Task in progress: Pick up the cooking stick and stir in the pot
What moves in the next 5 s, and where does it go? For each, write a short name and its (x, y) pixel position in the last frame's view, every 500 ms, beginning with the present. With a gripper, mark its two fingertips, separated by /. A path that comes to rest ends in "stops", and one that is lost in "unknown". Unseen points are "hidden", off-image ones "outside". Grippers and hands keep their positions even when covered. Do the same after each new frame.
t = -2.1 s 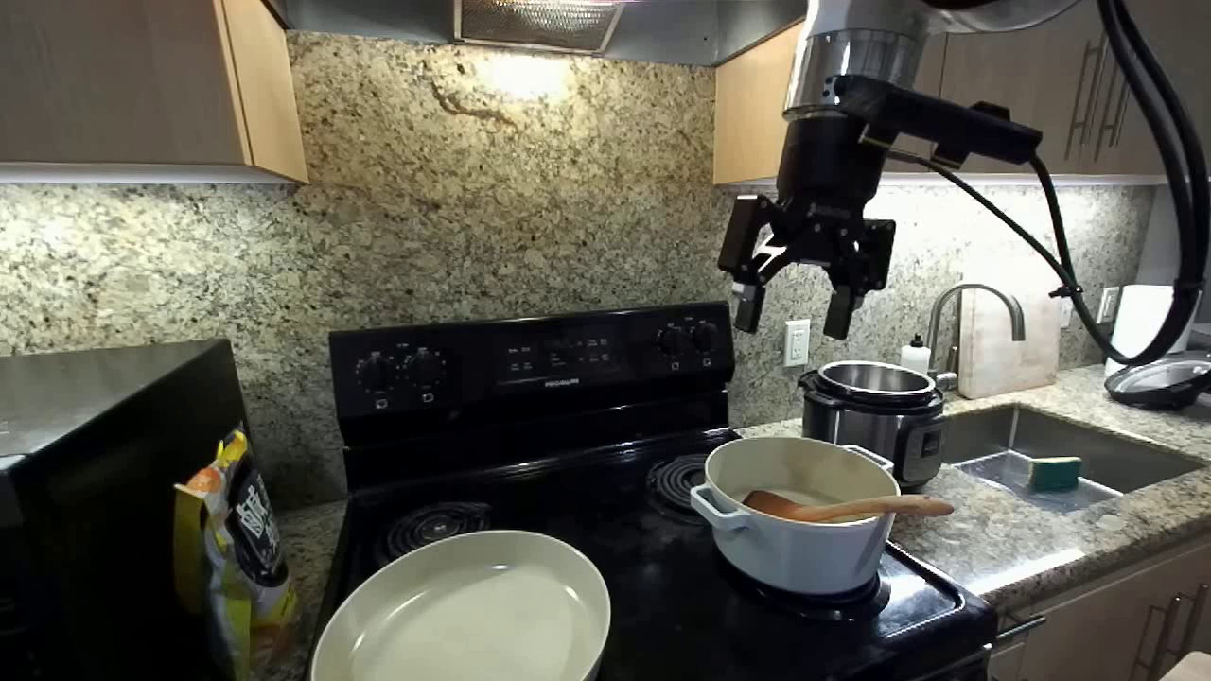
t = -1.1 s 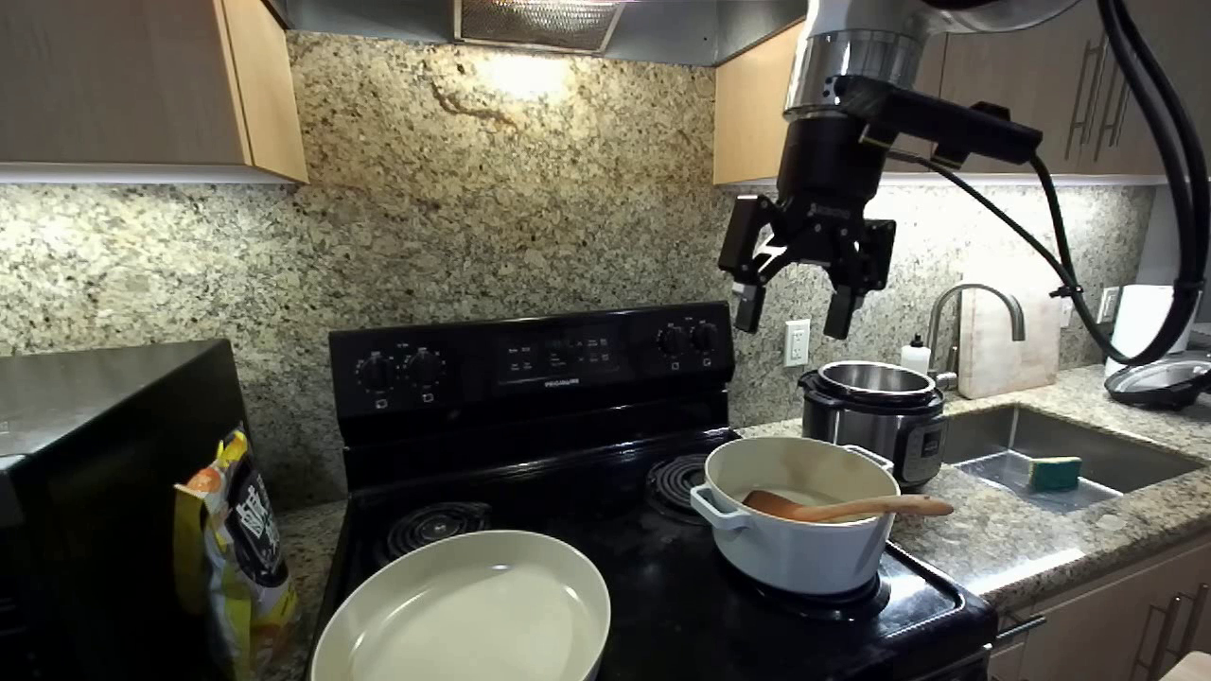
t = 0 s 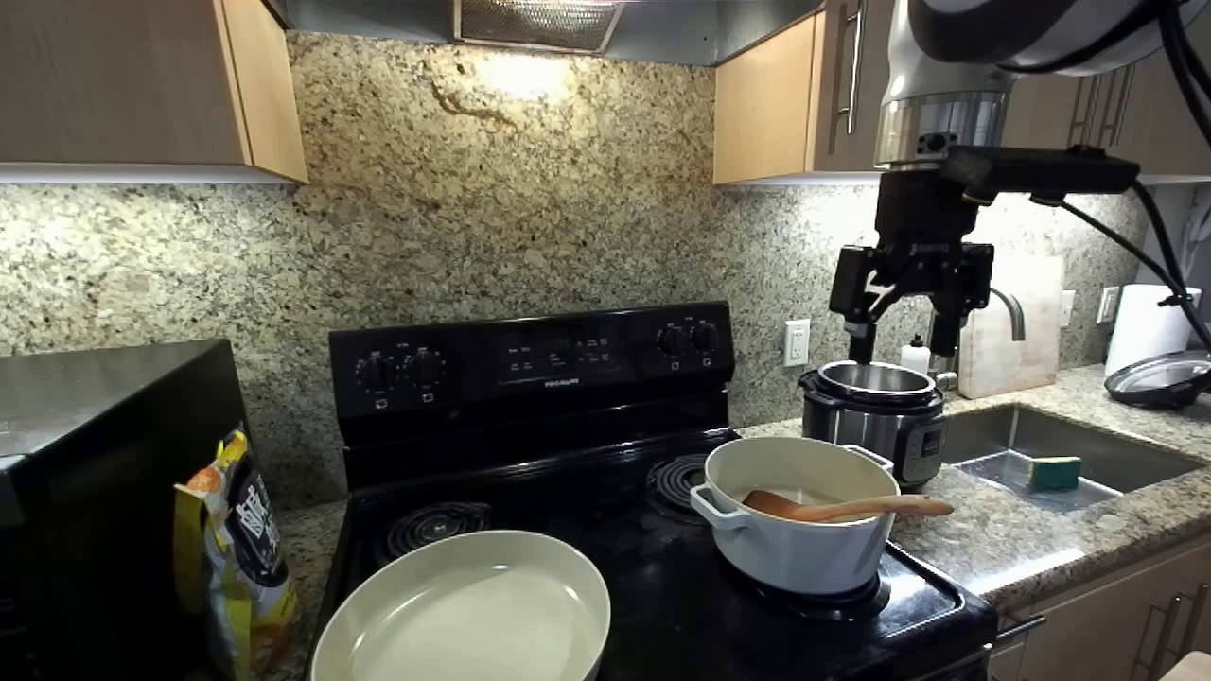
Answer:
wooden spoon: (844, 509) (844, 509) (844, 509) (844, 509) (844, 509) (844, 509) (844, 509) (845, 508) (858, 506) (869, 498) (857, 490)
gripper: (940, 356)/(863, 363) (951, 369)/(874, 375) (957, 391)/(879, 396) (954, 427)/(884, 429) (956, 489)/(892, 494) (962, 525)/(899, 534) (945, 515)/(905, 521) (932, 514)/(914, 517) (939, 511)/(922, 515) (975, 486)/(959, 492) (926, 453)/(910, 460)

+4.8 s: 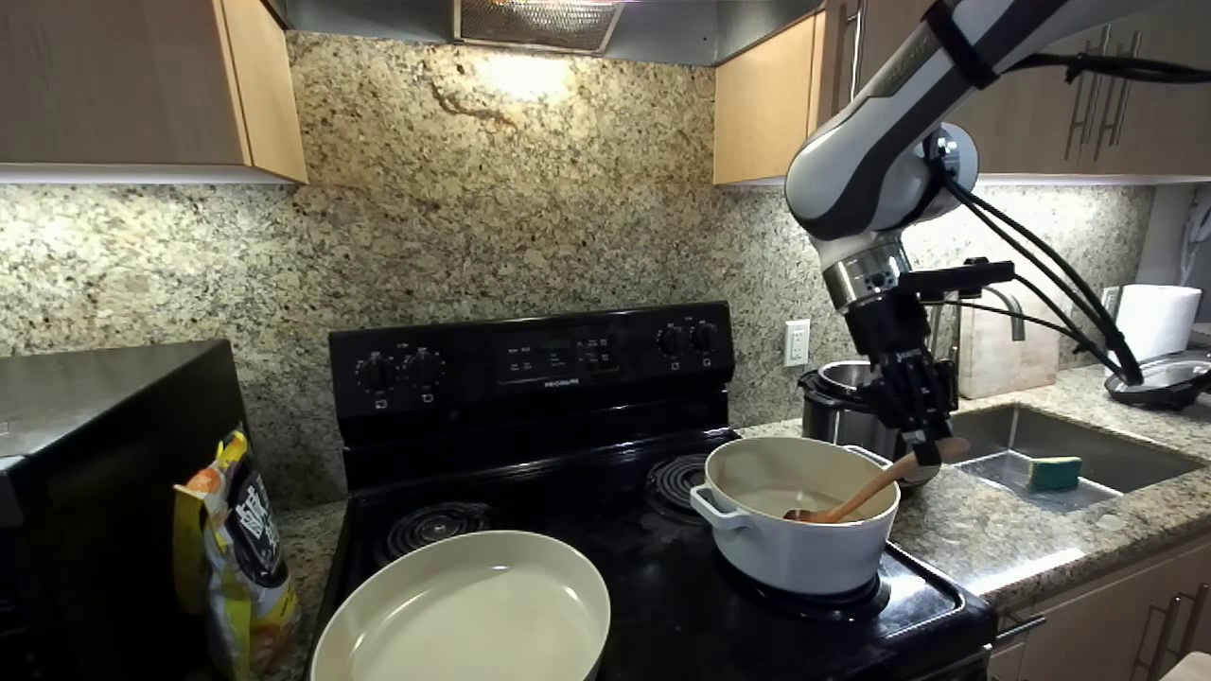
wooden spoon: (869, 492) (840, 488) (827, 510) (821, 513) (821, 513) (821, 513) (821, 513) (821, 513) (821, 513) (817, 497) (818, 488)
gripper: (949, 459)/(934, 465) (908, 460)/(892, 467) (868, 459)/(851, 465) (852, 451)/(835, 455) (878, 463)/(851, 468) (920, 489)/(858, 498) (936, 525)/(879, 535) (922, 547)/(900, 551) (917, 544)/(901, 548) (909, 514)/(893, 517) (907, 474)/(891, 476)

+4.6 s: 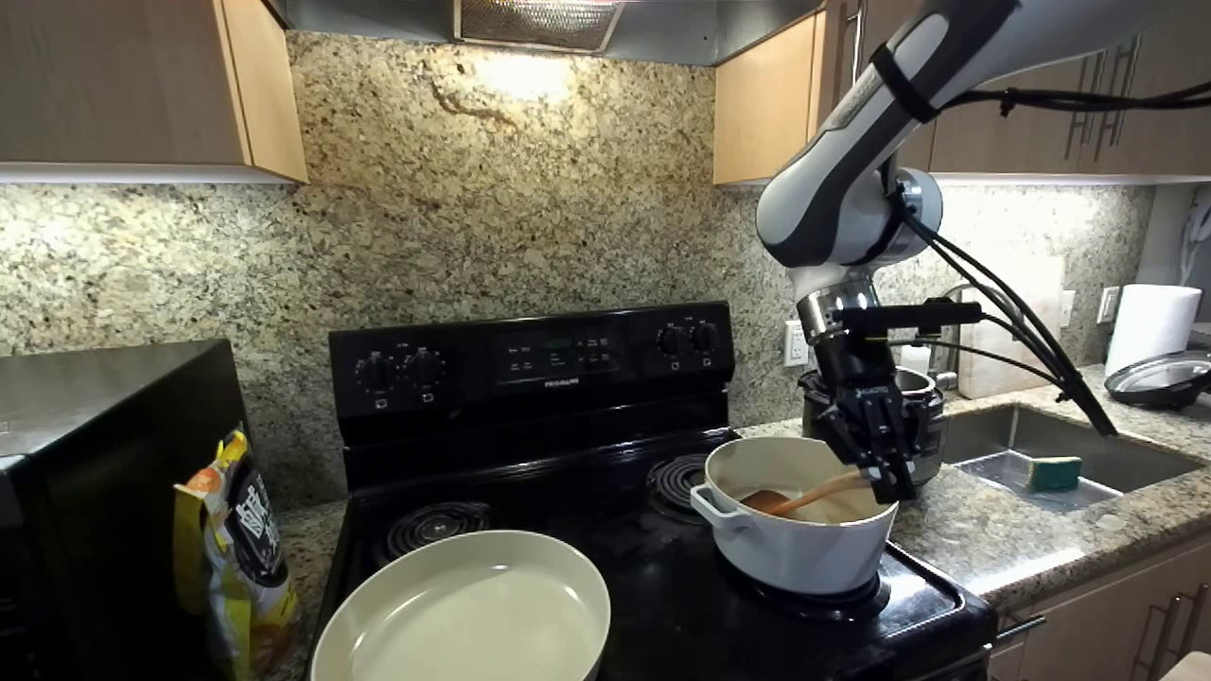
gripper: (906, 502)/(890, 505) (912, 474)/(895, 476) (921, 495)/(904, 498) (922, 489)/(906, 491) (933, 478)/(917, 481) (924, 494)/(910, 499) (907, 496)/(892, 501) (917, 473)/(902, 477) (945, 469)/(930, 473) (954, 469)/(940, 475) (940, 475)/(926, 481)

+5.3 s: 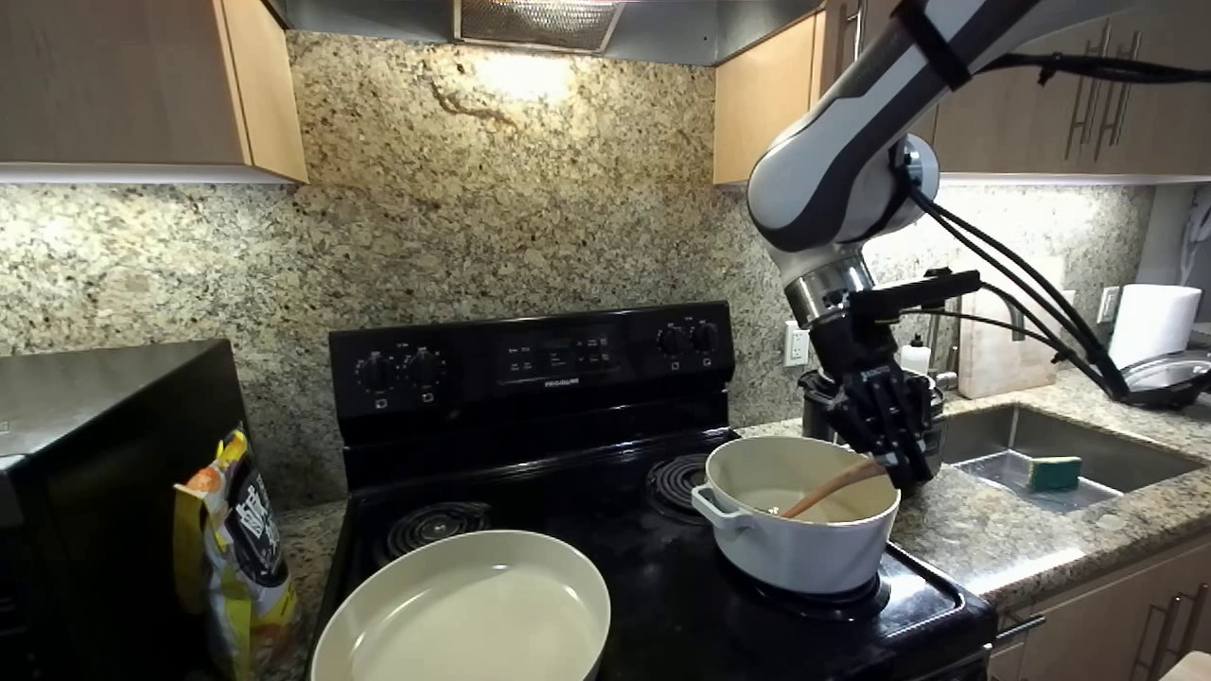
gripper: (922, 482)/(909, 488) (923, 486)/(909, 492) (940, 460)/(926, 466) (942, 461)/(928, 466) (958, 456)/(945, 464) (954, 453)/(933, 465) (957, 474)/(903, 495) (946, 488)/(880, 505) (921, 495)/(861, 507) (910, 523)/(882, 529) (906, 516)/(887, 521)

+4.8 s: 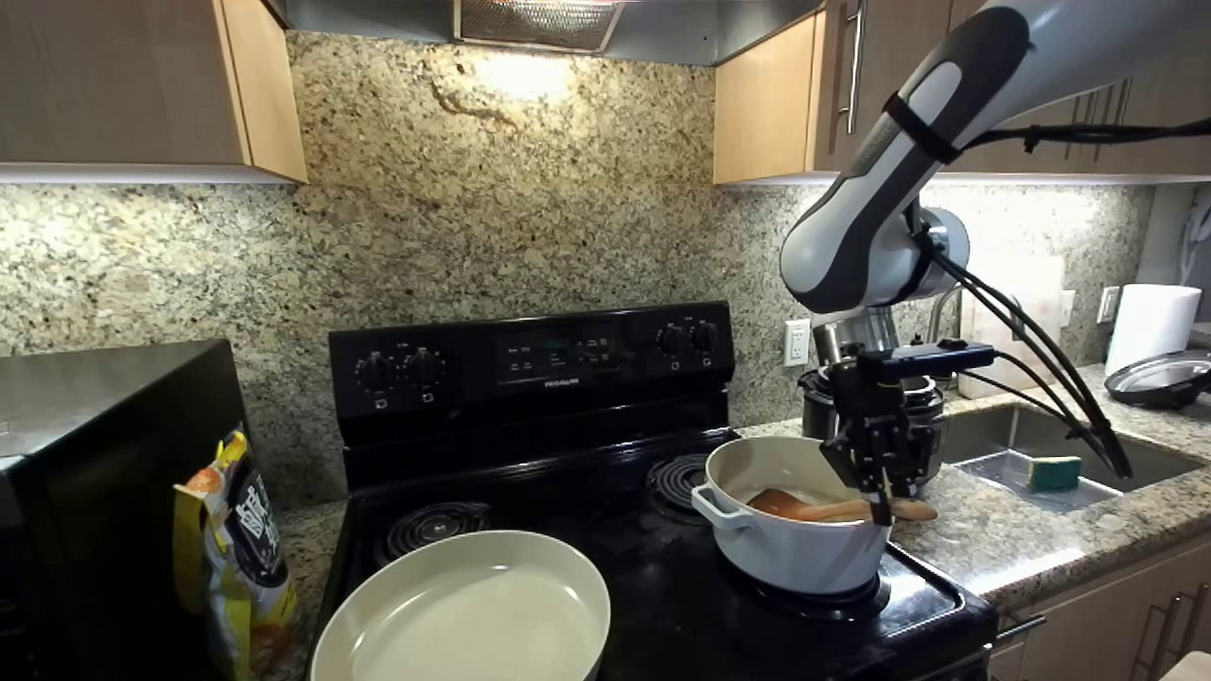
wooden spoon: (840, 509) (846, 496) (846, 479) (848, 492) (827, 488) (826, 484) (841, 483) (856, 483) (859, 493) (833, 486) (833, 484)
gripper: (905, 522)/(886, 526) (913, 498)/(894, 503) (906, 469)/(887, 474) (908, 488)/(890, 493) (882, 485)/(864, 489) (880, 475)/(861, 479) (894, 466)/(875, 471) (911, 470)/(892, 475) (912, 485)/(895, 493) (880, 478)/(863, 485) (877, 477)/(860, 483)

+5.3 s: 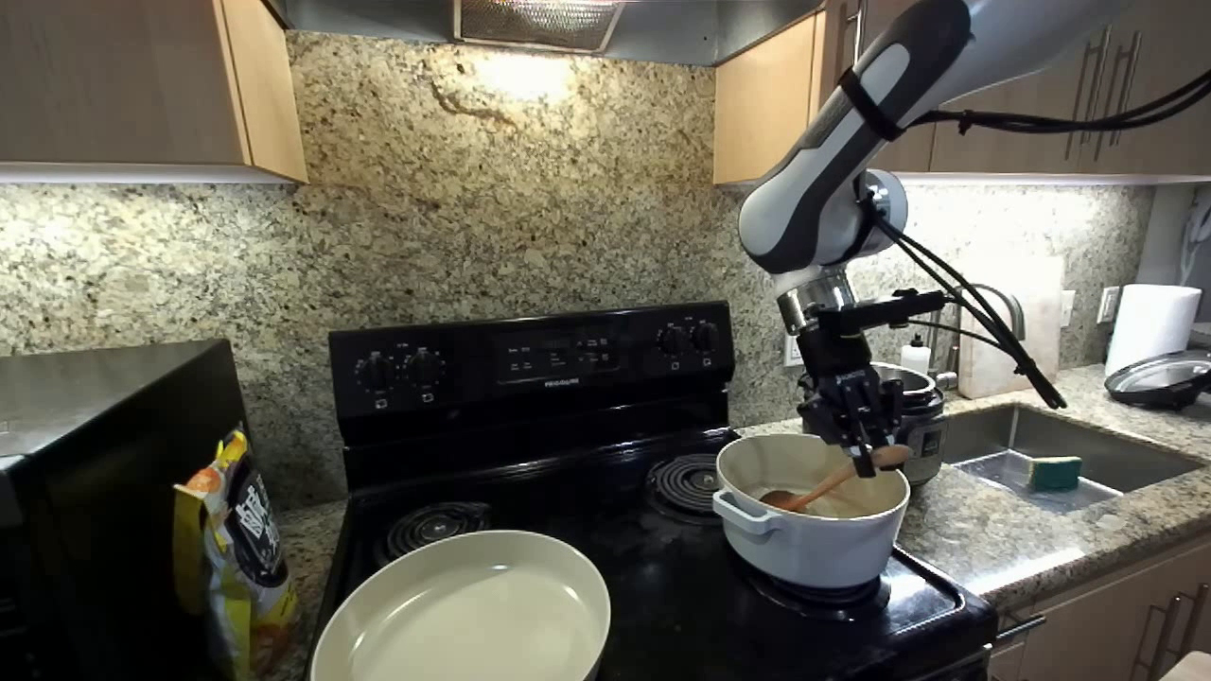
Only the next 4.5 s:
wooden spoon: (833, 482) (857, 491) (849, 489) (837, 485) (842, 484) (863, 486) (868, 487) (866, 487) (872, 485) (882, 488)
gripper: (888, 472)/(870, 478) (914, 481)/(897, 488) (909, 484)/(891, 491) (883, 478)/(866, 485) (892, 474)/(875, 479) (919, 479)/(900, 485) (917, 478)/(899, 485) (913, 475)/(895, 482) (926, 473)/(907, 479) (935, 479)/(916, 485)

